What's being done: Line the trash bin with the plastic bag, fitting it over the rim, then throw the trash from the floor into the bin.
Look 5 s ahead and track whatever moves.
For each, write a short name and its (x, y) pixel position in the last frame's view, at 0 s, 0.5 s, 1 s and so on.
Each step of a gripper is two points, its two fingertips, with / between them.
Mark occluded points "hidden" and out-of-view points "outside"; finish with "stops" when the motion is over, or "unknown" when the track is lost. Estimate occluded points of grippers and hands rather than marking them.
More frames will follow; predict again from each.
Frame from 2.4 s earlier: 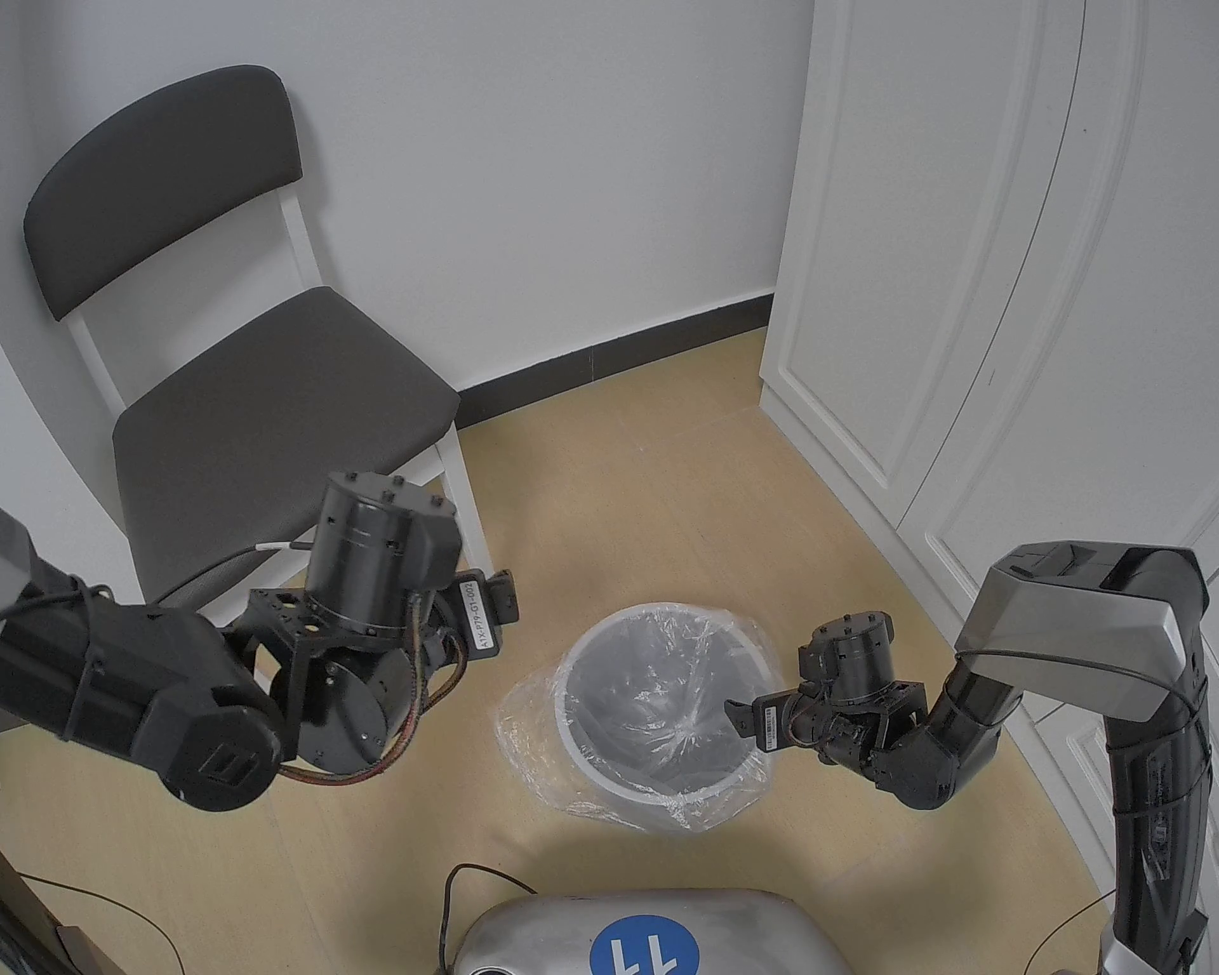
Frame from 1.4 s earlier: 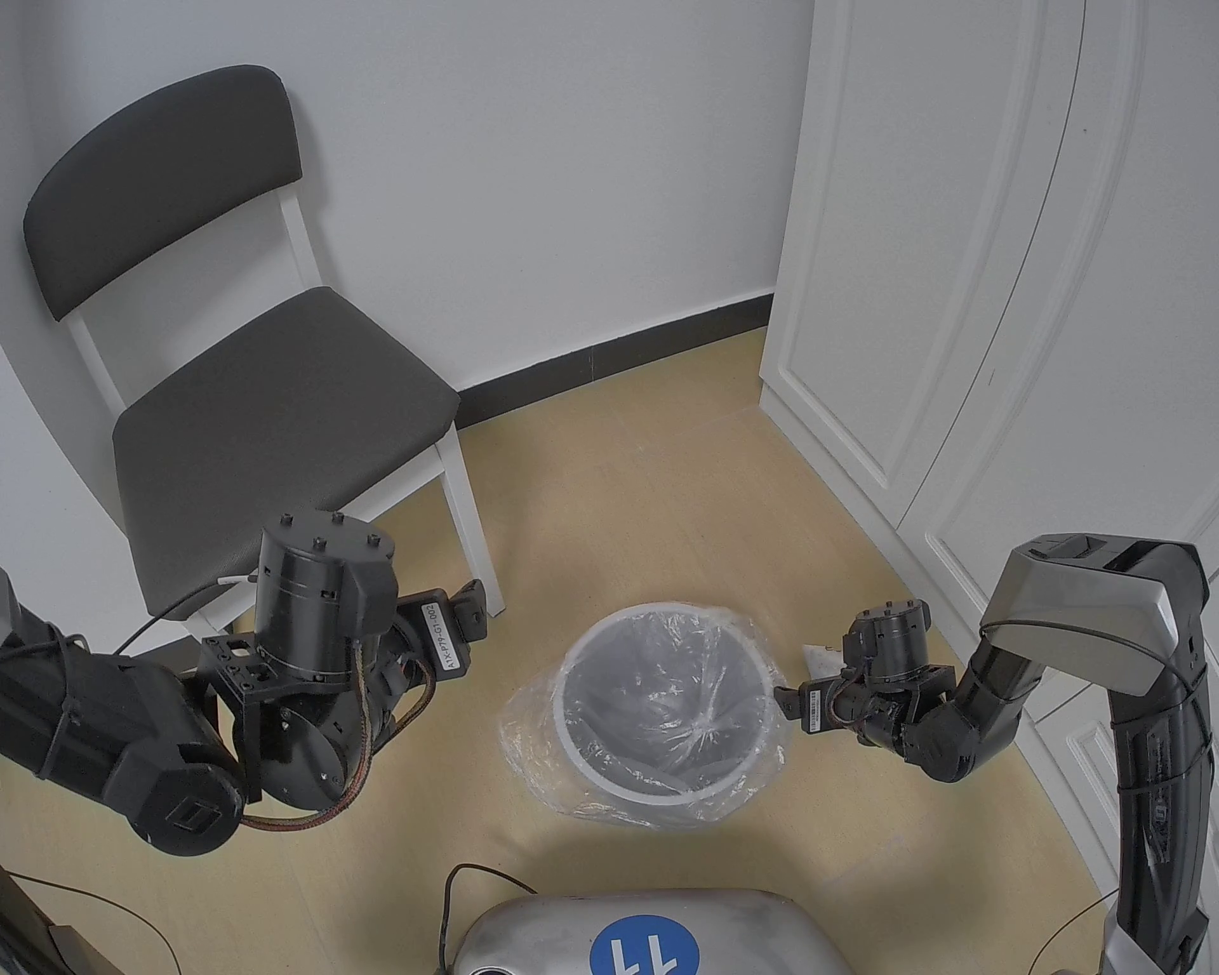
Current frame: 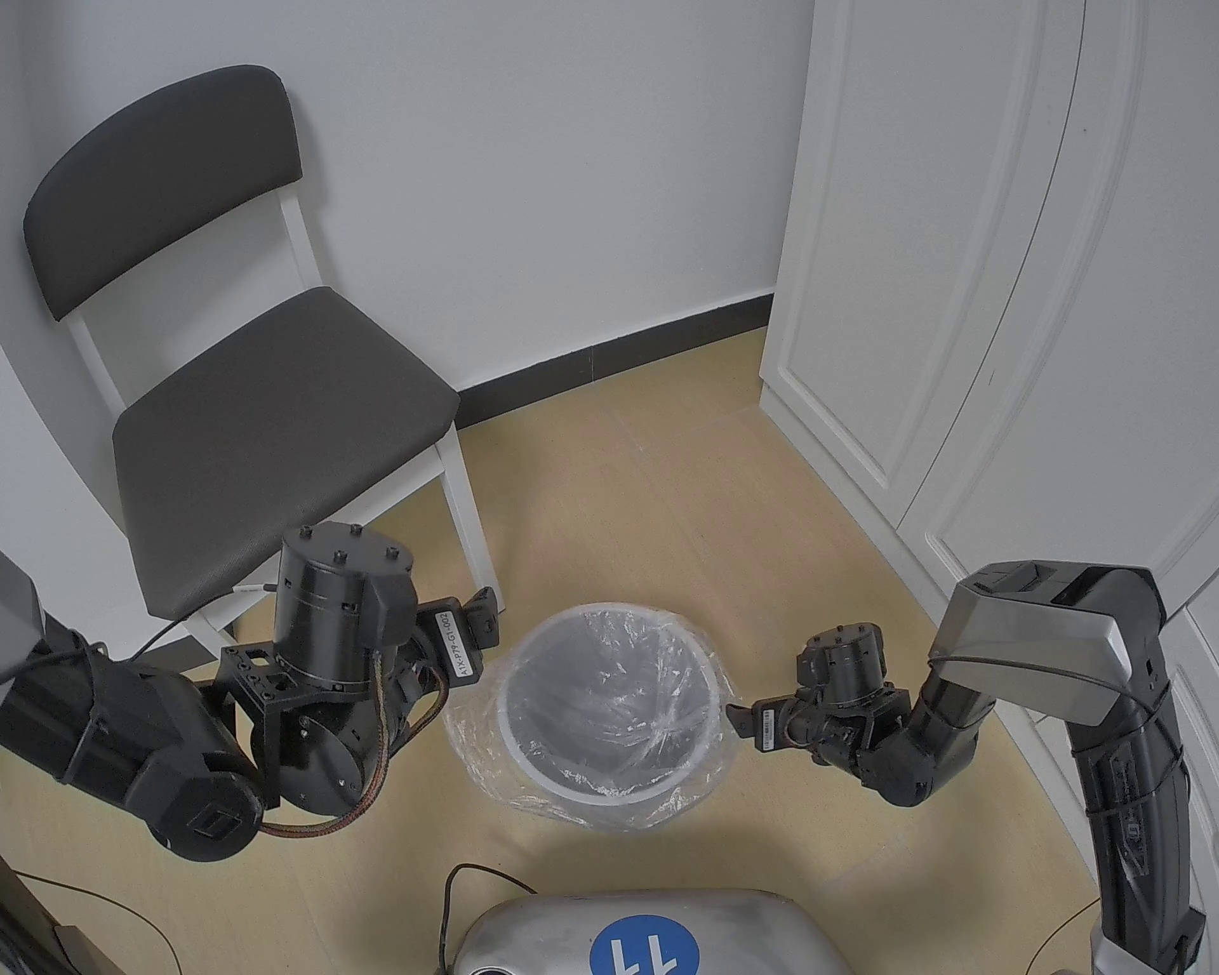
robot's left gripper: (370, 622)/(485, 595) (377, 633)/(494, 611) (375, 631)/(493, 610) (374, 628)/(491, 606) (373, 627)/(490, 605) (372, 625)/(490, 602) (363, 615)/(481, 589) (337, 606)/(448, 576) (319, 613)/(426, 582) (319, 619)/(424, 588) (319, 625)/(424, 594)
robot's right gripper: (733, 707)/(810, 693) (770, 698)/(845, 683) (728, 684)/(803, 677) (741, 656)/(813, 655) (737, 679)/(807, 679) (722, 685)/(792, 690) (773, 643)/(846, 642) (847, 618)/(913, 626) (848, 604)/(911, 624) (823, 645)/(884, 668) (831, 668)/(891, 694)

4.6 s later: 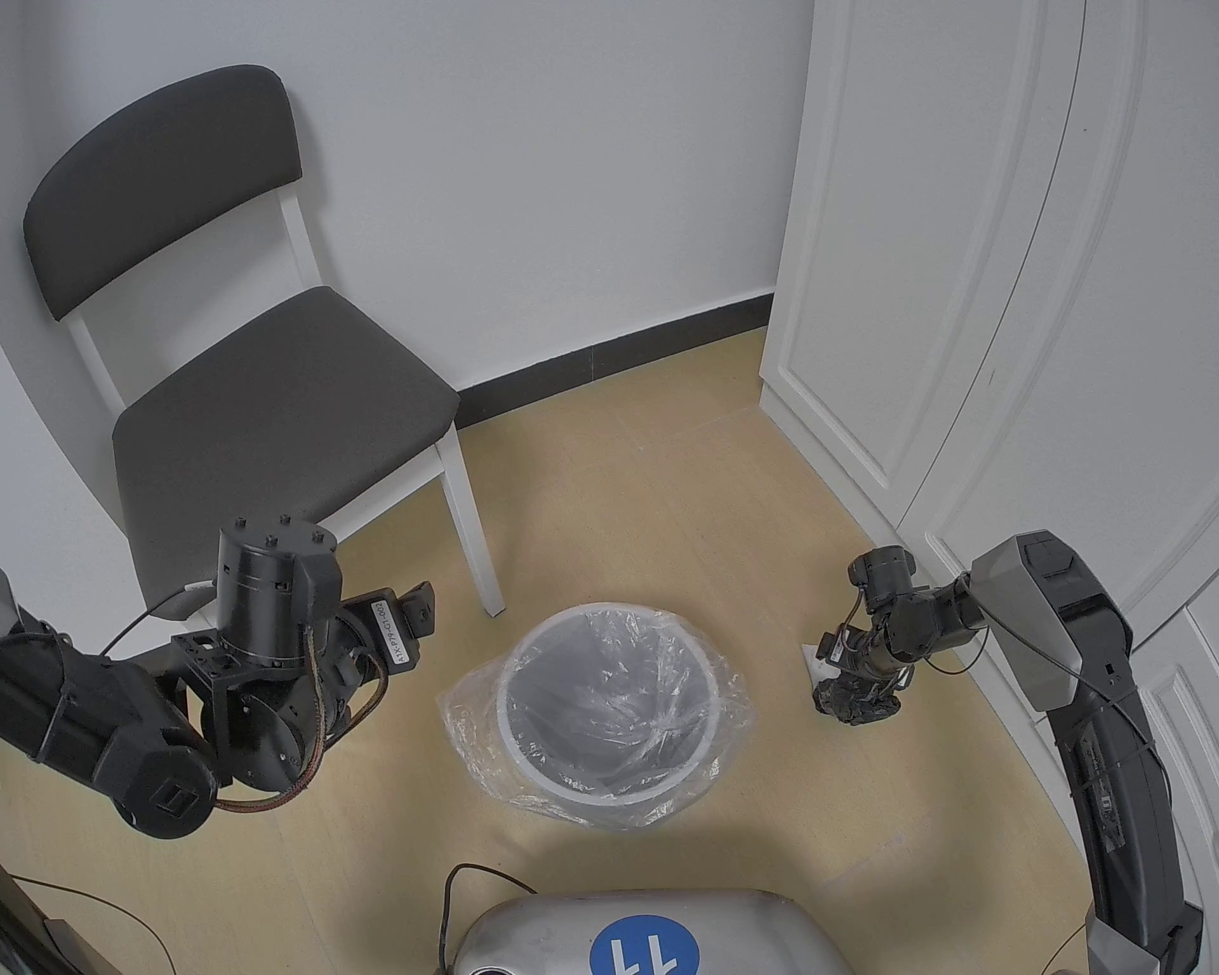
white round trash bin: (609, 706) (609, 706) (609, 706) (609, 706) (609, 706) (609, 706) (609, 701) (608, 670) stops
clear plastic bag: (598, 718) (598, 718) (598, 718) (598, 718) (598, 718) (598, 718) (598, 712) (600, 686) stops
crumpled black plastic: (857, 689) (854, 688) (848, 688) (824, 679) (799, 646) (800, 625) (800, 554) (617, 587) (590, 626) (615, 669) (634, 693)
white wrapper: (829, 667) (827, 667) (823, 668) (800, 660) (779, 621) (778, 596) (766, 516) (558, 556) (542, 599) (573, 653) (590, 678)
robot's left gripper: (318, 621)/(424, 590) (319, 625)/(424, 594) (318, 627)/(423, 596) (320, 625)/(425, 593) (324, 623)/(429, 592) (333, 610)/(442, 577) (341, 577)/(451, 551) (349, 594)/(458, 582) (335, 585)/(450, 583) (328, 587)/(444, 589) (333, 592)/(449, 596)
robot's right gripper: (823, 655)/(884, 679) (832, 668)/(892, 693) (854, 679)/(858, 680) (833, 657)/(837, 659) (816, 646)/(820, 647) (814, 624)/(818, 625) (813, 544)/(817, 544) (636, 568)/(641, 568) (590, 597)/(595, 597) (618, 662)/(623, 661) (631, 679)/(636, 679)

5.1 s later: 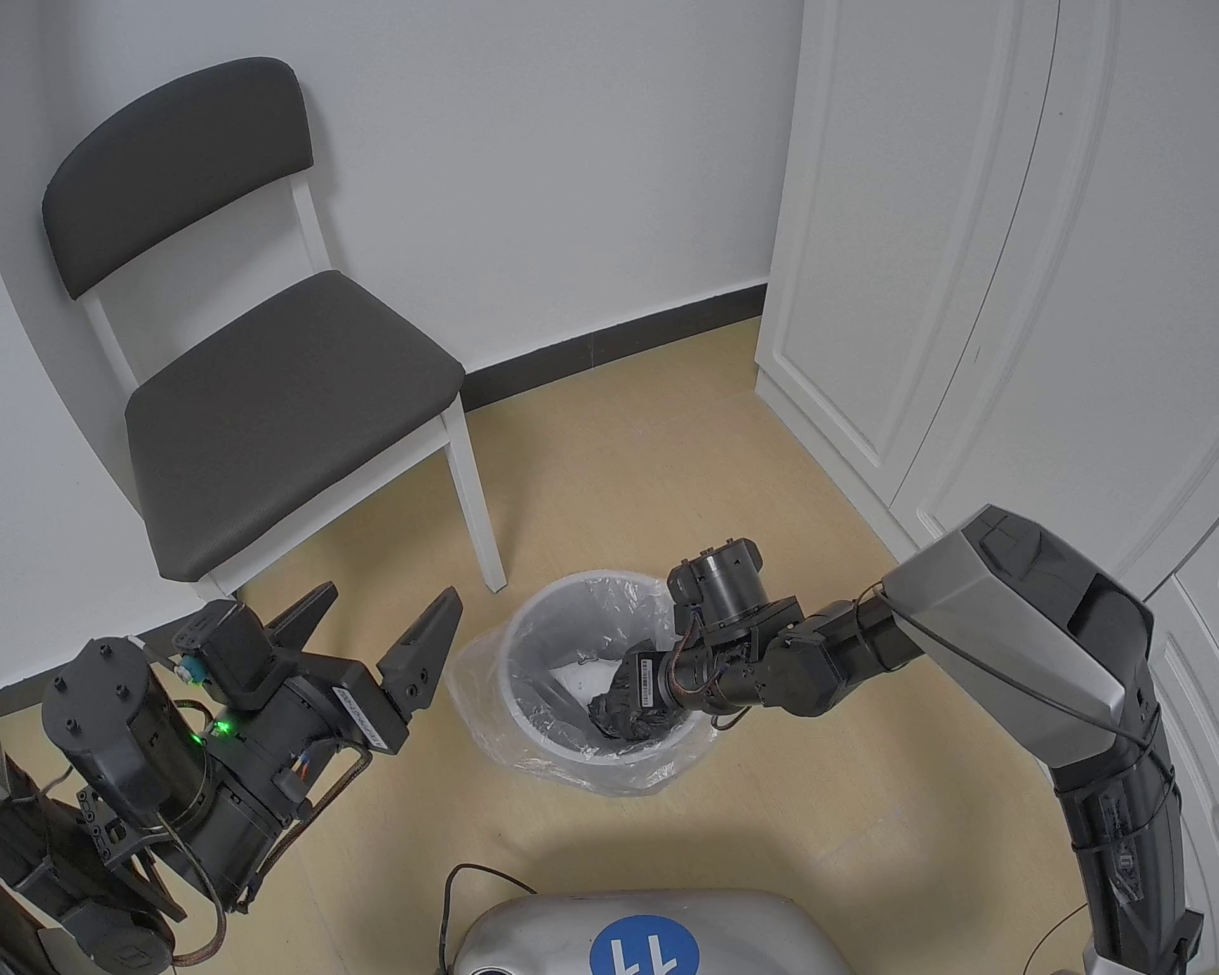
white round trash bin: (608, 670) (627, 689) (638, 704) stops
clear plastic bag: (600, 686) (609, 705) (629, 721) stops
crumpled black plastic: (636, 697) (693, 699) (673, 711) (666, 730) (658, 717) (658, 712) (664, 734) (666, 722) (653, 733) (659, 726) (659, 743)
white wrapper: (592, 682) (640, 661) (626, 685) (622, 709) (613, 704) (609, 702) (610, 721) (614, 710) (601, 716) (607, 713) (606, 730)
robot's right gripper: (636, 686)/(641, 686) (724, 689)/(728, 688) (699, 665)/(703, 665) (672, 729)/(677, 727) (647, 715)/(652, 714) (656, 694)/(662, 693) (655, 721)/(660, 719) (668, 721)/(673, 718) (633, 734)/(638, 732) (644, 726)/(649, 724) (653, 746)/(658, 743)

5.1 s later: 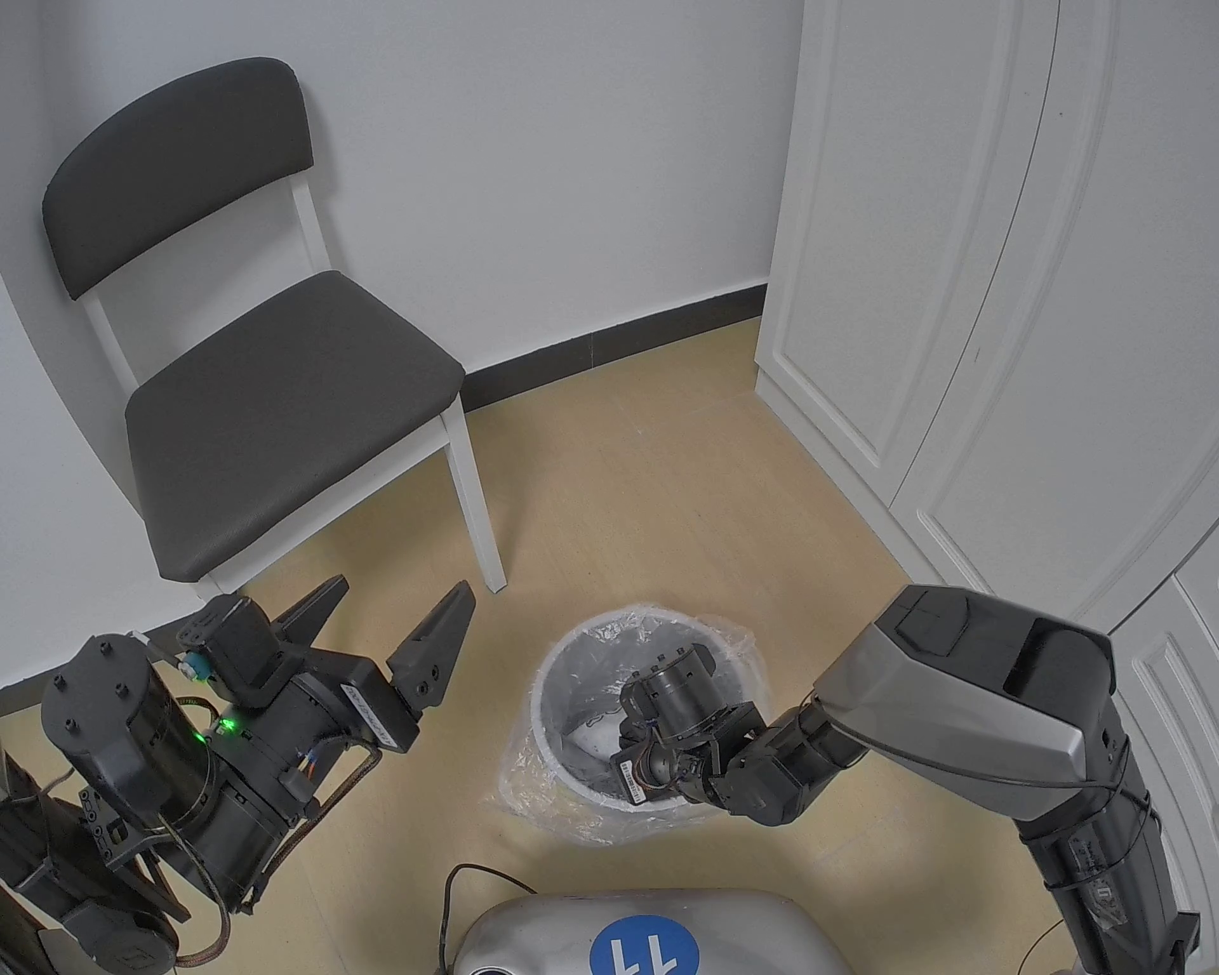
robot's left gripper: (344, 586)/(462, 590) (348, 589)/(468, 595) (347, 587)/(467, 594) (347, 588)/(467, 595) (347, 589)/(467, 596) (349, 589)/(470, 597) (354, 592)/(476, 602) (364, 596)/(488, 608) (376, 602)/(502, 618) (380, 604)/(507, 621) (384, 610)/(511, 628)
robot's right gripper: (644, 749)/(648, 747) (642, 743)/(647, 742) (641, 726)/(646, 724) (634, 733)/(639, 731) (590, 739)/(671, 713) (617, 673)/(705, 647) (747, 616)/(815, 576) (788, 684)/(839, 624) (792, 733)/(819, 658) (764, 712)/(786, 635) (745, 710)/(757, 660)

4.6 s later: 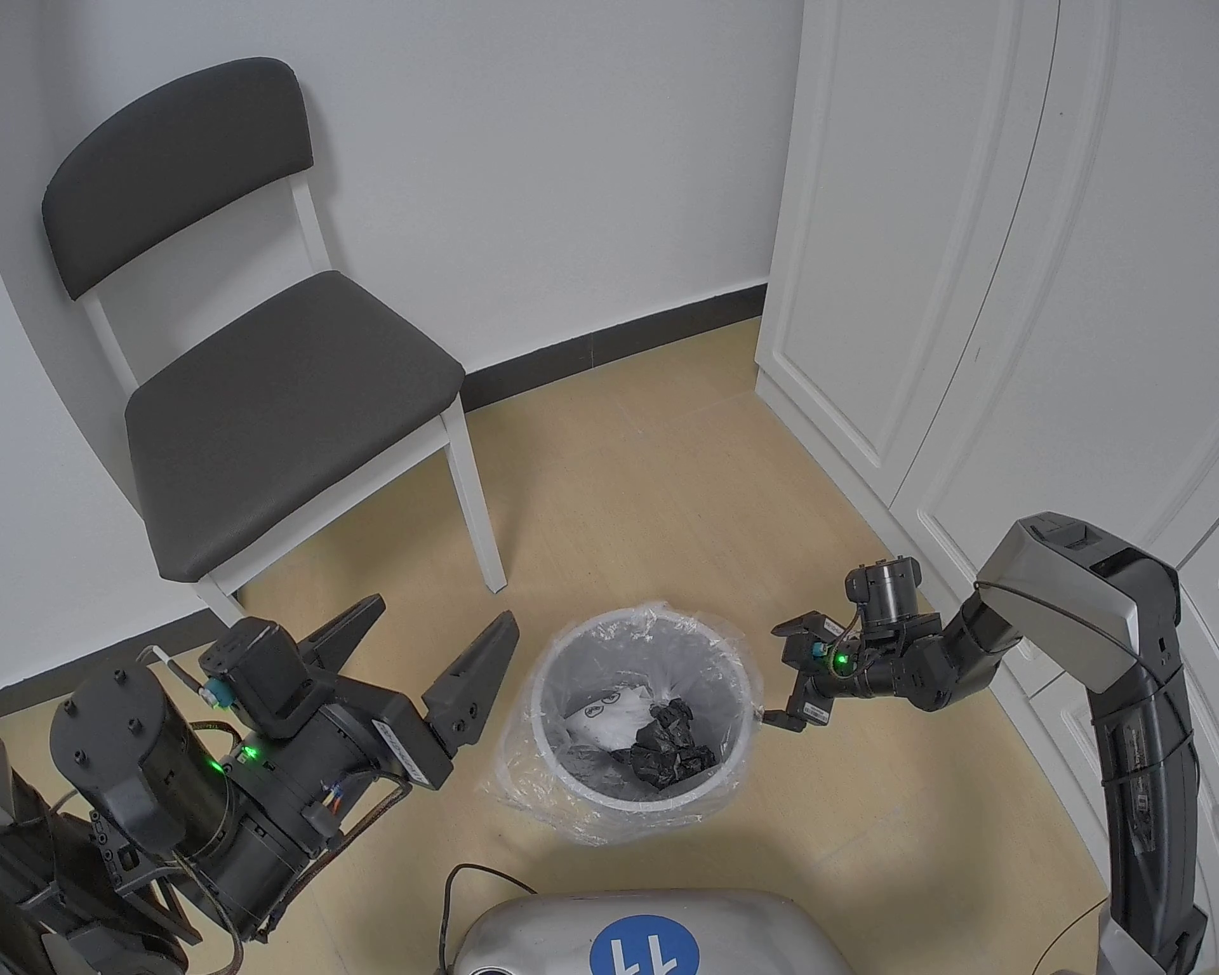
crumpled black plastic: (667, 745) (667, 744) (672, 739) (681, 732) (685, 728) (688, 725) (688, 724) (680, 731) stops
robot's left gripper: (380, 604)/(506, 621) (385, 611)/(511, 628) (385, 613)/(511, 631) (386, 615)/(511, 632) (393, 621)/(519, 639) stops
robot's right gripper: (754, 712)/(775, 634) (747, 692)/(752, 674) (749, 678)/(750, 674) (742, 650)/(744, 647) (742, 655)/(743, 651) (728, 659)/(729, 656) (726, 671)/(727, 668) (718, 700)/(732, 650) (727, 703)/(747, 638) (740, 688)/(762, 622) (762, 696)/(786, 631)

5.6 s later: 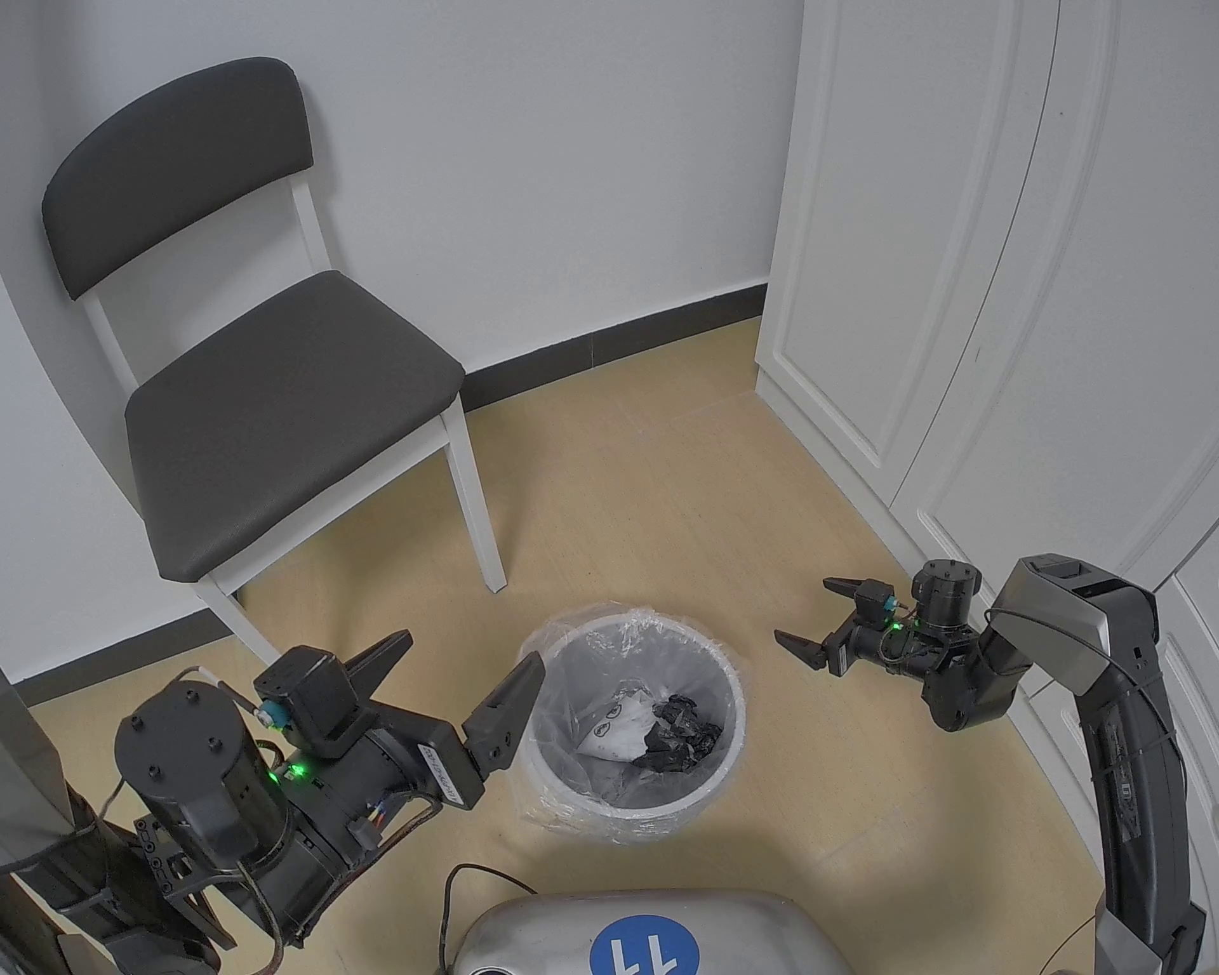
robot's left gripper: (408, 640)/(533, 661) (413, 654)/(536, 675) (370, 633)/(490, 648) (261, 560)/(370, 557) (158, 475)/(268, 460) outside/(76, 445) outside outside outside/(46, 785) (55, 818)/(142, 863) (56, 817)/(144, 864)
robot's right gripper: (780, 633)/(827, 584) (818, 608)/(878, 592) (878, 650)/(944, 651) (941, 618)/(1015, 623) (1038, 521)/(1114, 520) outside outside outside outside (1206, 758)/outside (1160, 803)/outside

